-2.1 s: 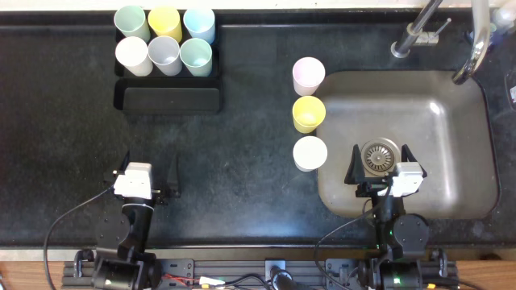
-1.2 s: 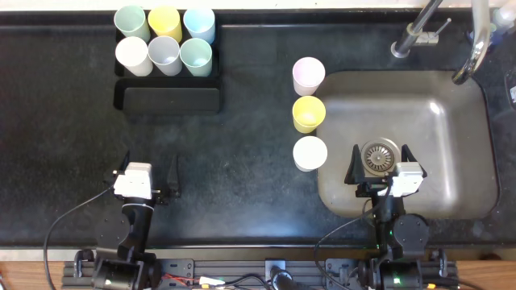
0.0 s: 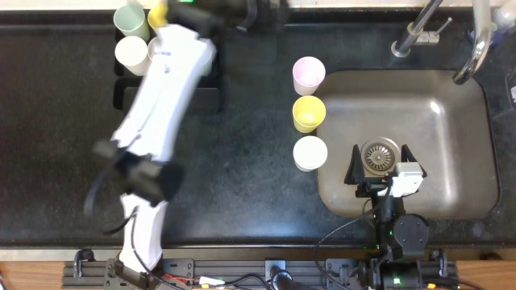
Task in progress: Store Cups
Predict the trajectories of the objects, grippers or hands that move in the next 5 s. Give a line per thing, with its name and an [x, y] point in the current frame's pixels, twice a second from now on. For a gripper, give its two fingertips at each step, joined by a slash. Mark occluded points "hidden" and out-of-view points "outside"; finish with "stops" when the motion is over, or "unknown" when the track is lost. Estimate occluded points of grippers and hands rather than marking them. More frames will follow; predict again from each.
pink cup: [308, 76] [308, 76] [307, 75] [293, 72] [196, 53] [132, 49] [132, 77] [130, 86] [129, 84] [130, 89] [130, 89]
robot's left gripper: [240, 5]/[282, 7] [274, 52]/[314, 49] [266, 71]/[303, 65] [282, 75]/[287, 74] [240, 56]/[241, 56] [107, 83]/[108, 82] [116, 99]/[117, 99] [116, 97]/[116, 96] [118, 100]/[118, 100] [111, 116]/[127, 90] [102, 103]/[123, 66]

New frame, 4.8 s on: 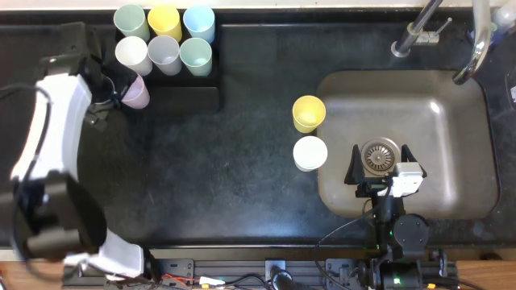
yellow cup: [308, 114] [308, 114] [308, 114] [308, 114] [286, 97] [264, 80] [234, 76] [200, 80] [165, 85] stops
robot's left gripper: [106, 118]/[126, 84] [237, 94]/[278, 81] [266, 116]/[306, 109] [272, 121]/[305, 114] [287, 116]/[291, 115] [277, 105]/[277, 105] [154, 76]/[154, 75] [149, 94]/[149, 94] [155, 97]/[155, 96] [157, 100]/[157, 100] [144, 115]/[169, 87]

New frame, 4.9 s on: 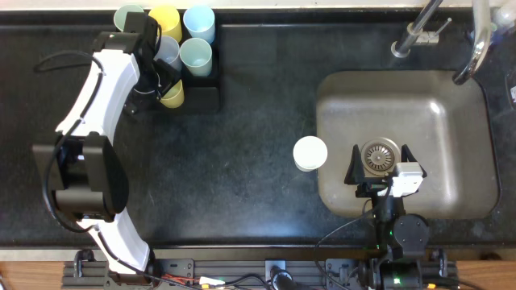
robot's left gripper: [145, 114]/[168, 87] [128, 107]/[153, 74] [94, 203]/[124, 166] [95, 134]/[142, 131] [126, 153]/[169, 156] [127, 152]/[170, 156] [126, 148]/[169, 152] stops
robot's right gripper: [359, 147]/[404, 147] [359, 147]/[404, 147] [359, 147]/[404, 147] [359, 147]/[404, 147] [359, 147]/[404, 147] [359, 147]/[404, 147] [359, 147]/[404, 147] [359, 147]/[404, 147] [359, 147]/[404, 147] [372, 112]/[425, 109] [331, 138]/[368, 115]

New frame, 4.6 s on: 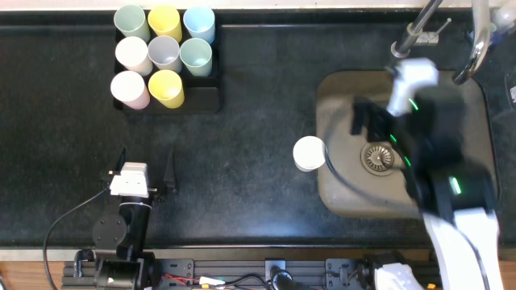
white cup: [310, 154] [310, 154] [310, 154] [310, 154] [302, 123] [265, 79] [214, 48] [206, 64] [198, 80] [200, 84] [202, 89]
robot's right gripper: [358, 103]/[410, 98] [327, 142]/[362, 118] [316, 153]/[346, 128] [314, 154]/[342, 130] [328, 140]/[328, 139] [282, 47]/[282, 47] [221, 56]/[221, 56] [214, 73]/[214, 73] [213, 71]/[213, 71] [215, 76]/[215, 76] [218, 83]/[218, 83]

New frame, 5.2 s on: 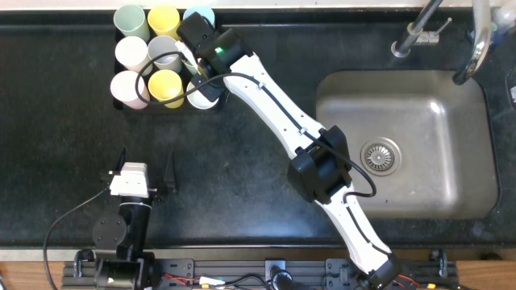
robot's right gripper: [218, 83]/[218, 83] [208, 99]/[231, 73] [205, 93]/[230, 64] [246, 60]/[284, 34] [360, 103]/[408, 107] [385, 125]/[434, 137] [385, 133]/[429, 146] [387, 142]/[430, 156] [387, 142]/[430, 156] [357, 147]/[402, 146] [355, 147]/[400, 146]

